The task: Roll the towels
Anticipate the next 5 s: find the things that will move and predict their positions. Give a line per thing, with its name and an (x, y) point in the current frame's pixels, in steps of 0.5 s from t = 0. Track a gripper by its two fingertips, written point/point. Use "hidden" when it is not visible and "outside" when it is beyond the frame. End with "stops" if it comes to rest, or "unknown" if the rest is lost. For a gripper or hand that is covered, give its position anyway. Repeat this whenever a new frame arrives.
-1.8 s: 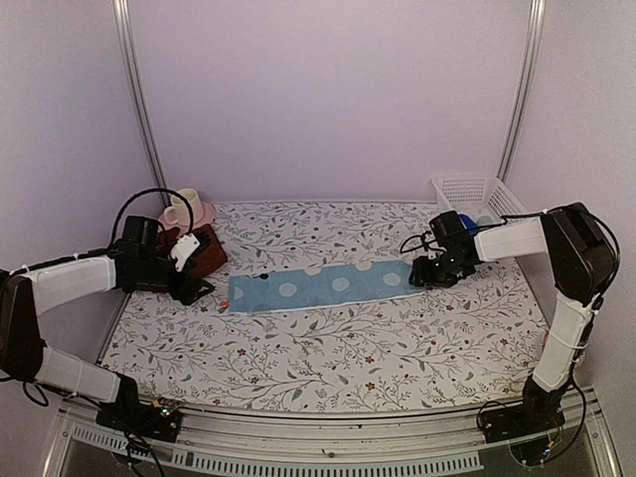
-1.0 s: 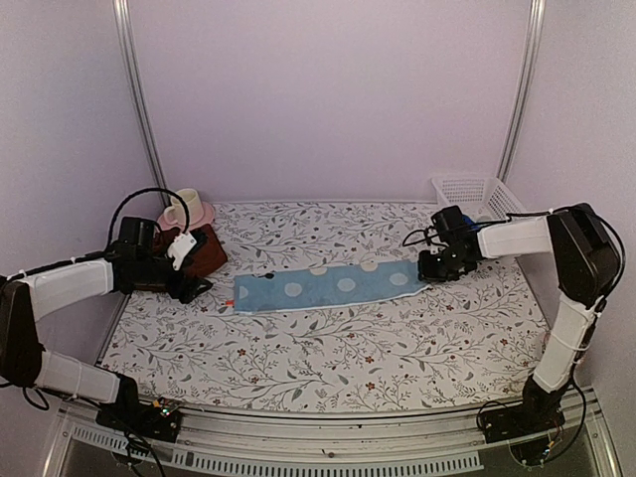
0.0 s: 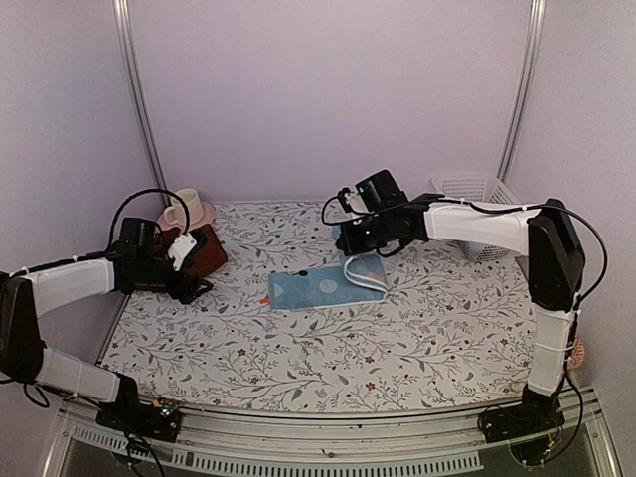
blue polka-dot towel: (336, 283) (330, 284) (325, 285) stops
robot's left gripper: (193, 264)/(211, 286) (193, 264)/(211, 287) (194, 266)/(212, 288) (194, 267)/(212, 289) (197, 266)/(215, 289) (259, 264)/(269, 287) (278, 281)/(288, 289) (280, 298)/(288, 299) (276, 292)/(285, 292) (279, 289)/(287, 288) (281, 289)/(287, 288)
robot's right gripper: (339, 246)/(340, 245) (316, 258)/(317, 258) (310, 269)/(312, 269) (303, 273)/(308, 272) (289, 278)/(302, 273) (355, 276)/(369, 274) (361, 273)/(375, 272) stops

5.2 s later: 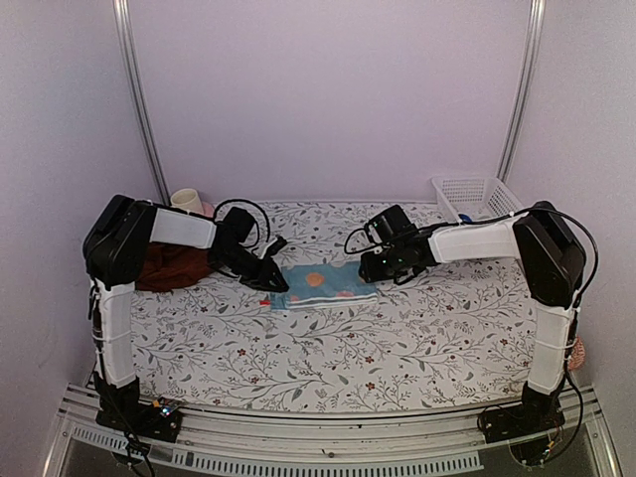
robot's left gripper: (282, 289)/(287, 289) (286, 289)/(286, 289) (284, 279)/(284, 279) (281, 284)/(281, 284) (279, 288)/(280, 288) (272, 291)/(283, 291) (277, 255)/(281, 256) (281, 276)/(282, 277) (278, 270)/(288, 273) (232, 220)/(250, 227) (198, 257)/(213, 269)
robot's right gripper: (360, 273)/(374, 272) (360, 274)/(375, 272) (362, 274)/(376, 272) (361, 276)/(376, 274) (362, 279)/(377, 276) (357, 274)/(378, 270) (356, 264)/(363, 263) (351, 255)/(358, 255) (353, 265)/(362, 264) (319, 251)/(351, 236) (309, 274)/(337, 254)

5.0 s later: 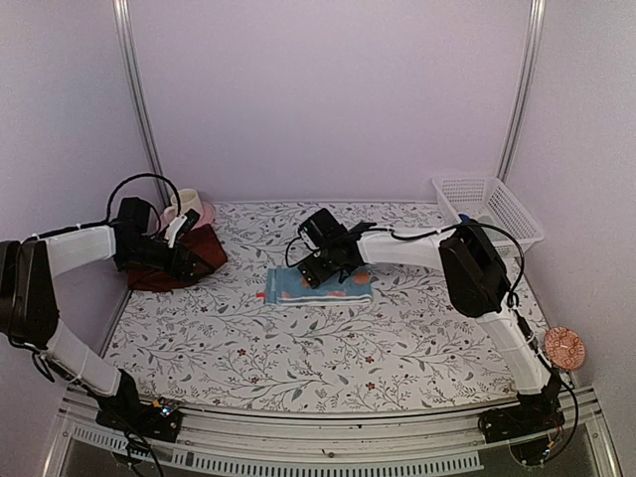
blue polka-dot towel: (319, 284) (332, 274) (356, 267) (355, 267) (353, 267) (349, 268) (348, 268) (348, 268) (348, 268) (348, 268) (336, 279)
robot's left gripper: (198, 258)/(214, 270) (198, 257)/(213, 271) (199, 259)/(214, 272) (200, 259)/(214, 273) (201, 259)/(214, 273) (205, 245)/(214, 267) (278, 258)/(280, 299) (325, 279)/(321, 311) (334, 288)/(331, 310) (332, 305)/(332, 305) (313, 312)/(313, 312)
robot's right gripper: (309, 274)/(338, 254) (333, 259)/(364, 247) (357, 251)/(390, 236) (367, 286)/(396, 262) (357, 301)/(383, 274) (328, 296)/(355, 270) (363, 257)/(396, 238) (397, 247)/(433, 235) (406, 252)/(442, 242) (400, 266)/(434, 250) (363, 324)/(379, 287)

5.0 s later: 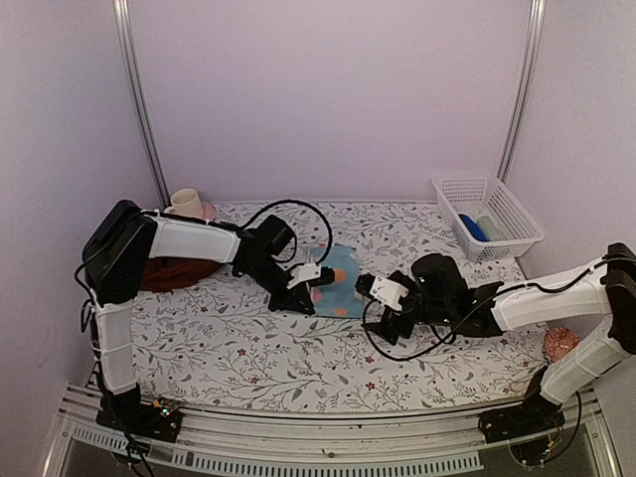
robot's left gripper: (312, 311)/(312, 312) (309, 320)/(309, 321) (308, 318)/(308, 319) (307, 317)/(306, 321) (301, 302)/(299, 321) (300, 305)/(298, 326) (302, 302)/(302, 319) (301, 306)/(302, 311) stops
robot's right gripper: (362, 326)/(377, 289) (352, 330)/(357, 302) (346, 328)/(348, 310) (344, 325)/(344, 322) (341, 323)/(341, 321) (340, 325)/(340, 324) (340, 324)/(341, 323) (340, 325)/(342, 321) (342, 320)/(348, 310) (341, 301)/(343, 297) (341, 313)/(342, 312)

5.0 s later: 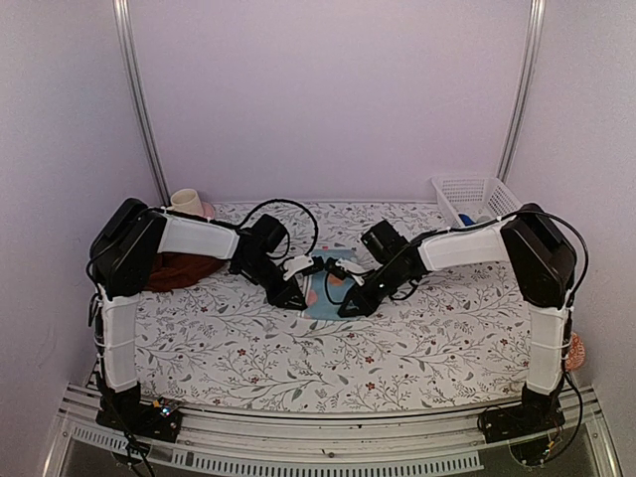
robot's left gripper: (302, 302)/(304, 308) (301, 300)/(304, 308) (286, 282)/(293, 300) (292, 294)/(290, 319) (301, 304)/(295, 325) (306, 302)/(302, 316) (305, 311)/(305, 312) (309, 318)/(308, 319) (304, 321)/(304, 322) stops
robot's right gripper: (341, 314)/(342, 313) (346, 308)/(347, 307) (345, 308)/(346, 307) (346, 306)/(347, 306) (347, 306)/(348, 305) (347, 305)/(348, 305) (347, 305)/(349, 305) (363, 305)/(373, 295) (359, 334)/(363, 309) (344, 334)/(345, 307) (340, 322)/(340, 306)

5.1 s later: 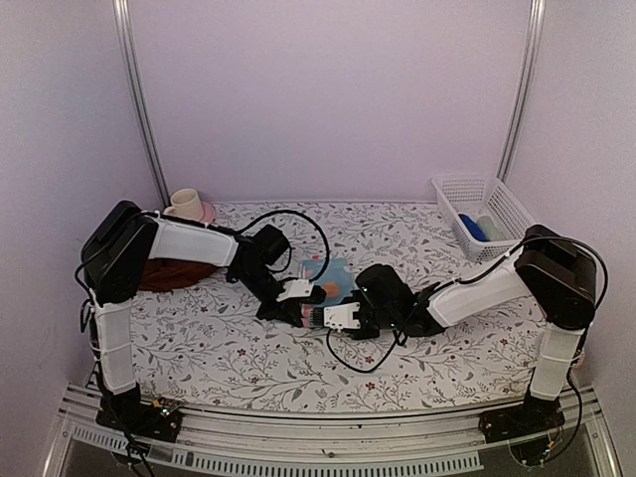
robot's left gripper: (301, 324)/(300, 325) (298, 324)/(298, 326) (289, 306)/(285, 328) (280, 294)/(278, 319) (282, 307)/(279, 331) (292, 310)/(288, 330) (295, 306)/(291, 323) (297, 308)/(293, 323) (297, 317)/(296, 319) stops
robot's right gripper: (339, 320)/(339, 307) (335, 321)/(335, 316) (330, 330)/(330, 327) (332, 328)/(333, 326) (334, 324)/(334, 322) (334, 322)/(335, 321) (334, 321)/(335, 320) (334, 321)/(335, 320) (333, 321)/(335, 320) (342, 317)/(345, 311) (352, 343)/(353, 322)

